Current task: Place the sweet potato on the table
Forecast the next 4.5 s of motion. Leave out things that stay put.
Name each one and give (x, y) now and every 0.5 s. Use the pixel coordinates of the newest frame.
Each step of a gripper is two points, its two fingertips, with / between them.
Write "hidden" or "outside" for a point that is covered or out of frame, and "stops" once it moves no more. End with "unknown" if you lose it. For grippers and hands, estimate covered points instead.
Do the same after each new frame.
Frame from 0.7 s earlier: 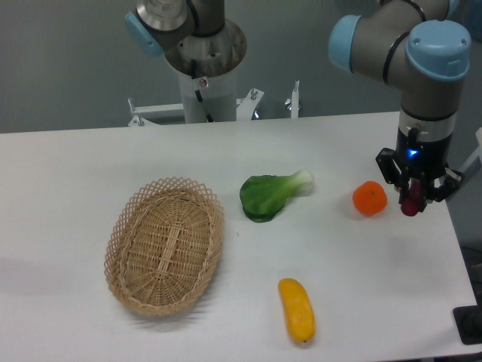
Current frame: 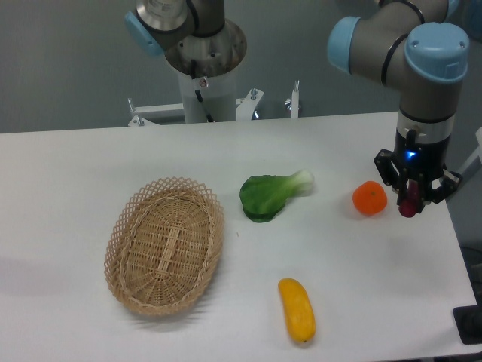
purple sweet potato: (410, 195) (388, 218) (365, 240) (341, 261) (329, 265) (326, 266) stops
gripper: (415, 209)/(402, 204) (400, 218)/(388, 213) (372, 252)/(359, 248) (342, 278)/(330, 276) (335, 281)/(323, 278) (332, 278)/(318, 274) (354, 281)/(312, 271) (427, 268)/(375, 263) (472, 216)/(416, 208) (480, 183)/(428, 168)

